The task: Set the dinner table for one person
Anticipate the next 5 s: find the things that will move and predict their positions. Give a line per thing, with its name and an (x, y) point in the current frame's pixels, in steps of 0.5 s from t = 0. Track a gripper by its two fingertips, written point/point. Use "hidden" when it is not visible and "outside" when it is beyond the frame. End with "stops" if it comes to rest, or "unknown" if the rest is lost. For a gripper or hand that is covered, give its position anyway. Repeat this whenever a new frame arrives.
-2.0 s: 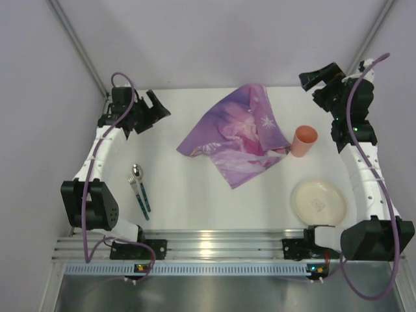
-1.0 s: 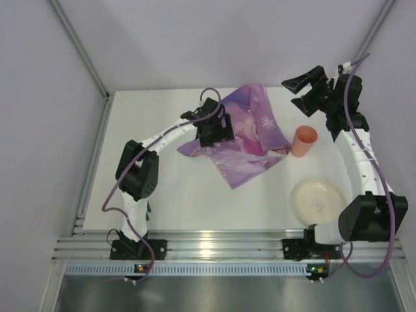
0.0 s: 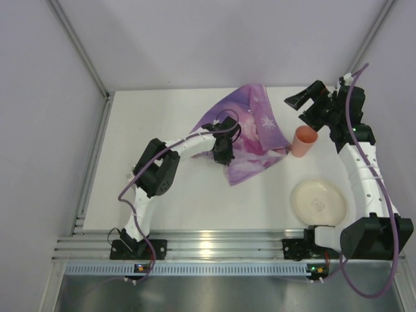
purple Elsa placemat: (237, 134) (223, 138) (204, 142) (203, 142) (202, 143) (210, 146) (214, 150) (215, 150) (217, 149) (222, 148) (222, 148)
salmon pink cup: (304, 141) (304, 141) (304, 141) (304, 141) (304, 141) hidden hidden (305, 140) (305, 140) (309, 139) (269, 84)
robot's left gripper: (227, 165)/(227, 165) (169, 167)/(169, 167) (169, 172)/(169, 172) (168, 173)/(168, 173) (160, 170)/(160, 170) (149, 166)/(149, 166) (136, 155)/(157, 149) (170, 153)/(189, 149) (186, 156)/(205, 153) (191, 154)/(210, 152) (186, 139)/(207, 137)
robot's right gripper: (287, 100)/(300, 115) (252, 107)/(269, 118) (236, 142)/(252, 151) (238, 157)/(245, 161) (248, 152)/(249, 152) (282, 164)/(282, 164) (274, 149)/(294, 155) (320, 126)/(340, 137) (316, 139)/(333, 148) (318, 144)/(319, 144) (280, 90)/(281, 91)

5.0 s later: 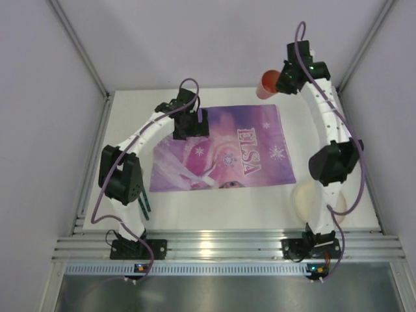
salmon pink cup: (269, 84) (265, 113) stops
robot's left gripper: (186, 139)/(207, 137) (176, 151)/(197, 148) (175, 151)/(196, 149) (216, 154)/(236, 157) (275, 185)/(292, 195) (255, 184)/(273, 194) (247, 179)/(265, 188) (244, 179)/(263, 188) (242, 178)/(261, 187) (239, 178)/(257, 186) (233, 177)/(252, 185)
robot's right gripper: (280, 90)/(281, 91) (272, 116)/(273, 116) (265, 110)/(283, 116) (331, 162)/(348, 181) (313, 185)/(329, 204) (318, 167)/(334, 183) (319, 176)/(329, 183) (322, 186)/(322, 186) (316, 151)/(328, 159) (305, 178)/(321, 188) (306, 186)/(313, 191)

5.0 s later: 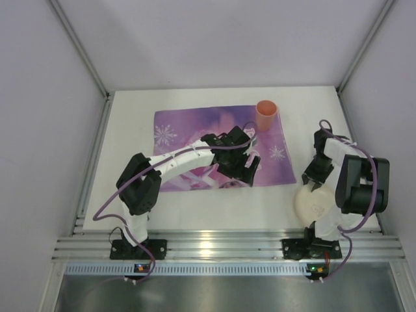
cream round plate: (319, 206) (338, 186) (285, 110) (231, 147) (221, 144) (218, 144) stops
spoon with teal handle: (142, 187) (142, 187) (142, 187) (142, 187) (142, 187) (142, 187) (142, 187) (142, 186) (145, 182) (142, 172) (151, 148)
robot's left gripper: (233, 177)/(251, 185) (219, 170)/(238, 176) (177, 160)/(198, 159) (150, 168)/(173, 163) (128, 185)/(149, 174) (135, 186)/(155, 177) (136, 189)/(150, 183) (138, 185)/(147, 181) (143, 178)/(143, 178) (136, 166)/(137, 166) (148, 142)/(149, 142)
robot's right gripper: (307, 187)/(312, 190) (319, 172)/(319, 172) (265, 95)/(266, 95) (209, 145)/(209, 145) (197, 145)/(199, 144) (190, 153)/(207, 151) (225, 132)/(243, 133) (238, 136)/(255, 138) (242, 135)/(258, 137) (233, 137)/(248, 139) (202, 138)/(213, 142)

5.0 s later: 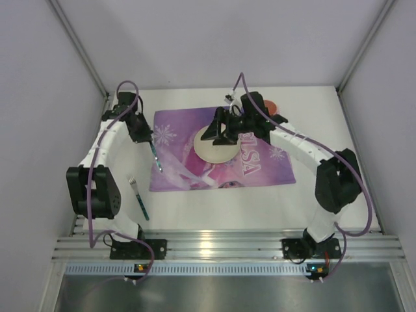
spoon with teal handle: (152, 147) (179, 129) (195, 132) (237, 139) (251, 148) (250, 153) stops
fork with teal handle: (138, 196) (138, 196) (138, 196) (138, 196) (138, 196) (138, 196) (138, 196) (138, 196) (138, 196) (139, 196) (142, 180)
robot's left gripper: (150, 140)/(150, 140) (180, 122)/(181, 122) (185, 124)/(186, 124) (170, 135)/(188, 128) (169, 140)/(185, 134) (168, 144)/(184, 138) (157, 152)/(174, 145) (130, 177)/(145, 168) (128, 191)/(142, 182) (136, 194)/(140, 191) (128, 189)/(130, 187)
robot's right gripper: (201, 139)/(212, 143) (182, 155)/(193, 160) (184, 154)/(185, 155) (241, 157)/(242, 157) (247, 166)/(248, 166) (247, 170)/(248, 170) (250, 171)/(255, 172) (255, 166)/(260, 167) (255, 166)/(260, 167) (254, 163)/(259, 164) (257, 160)/(263, 161)

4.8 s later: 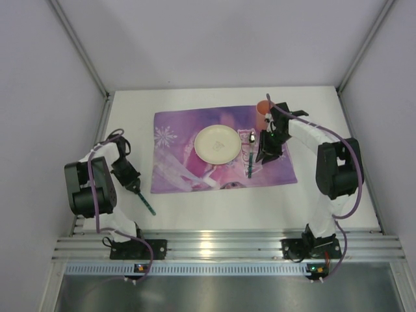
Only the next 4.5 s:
fork with teal handle: (140, 196) (144, 150) (179, 142) (178, 154) stops
robot's left gripper: (136, 192)/(138, 191) (133, 146)/(135, 146) (182, 136)/(184, 136) (178, 152)/(180, 152) (175, 152)/(179, 151) (156, 138)/(176, 133) (134, 161)/(156, 157) (137, 168)/(158, 165) (135, 153)/(156, 150) (137, 152)/(157, 150)
robot's right gripper: (257, 161)/(262, 163) (255, 156)/(270, 159) (262, 164)/(283, 168) (266, 169)/(287, 173) (265, 169)/(288, 173) (265, 147)/(287, 150) (285, 149)/(308, 153) (287, 156)/(310, 158) (282, 156)/(304, 156) (287, 149)/(310, 153)

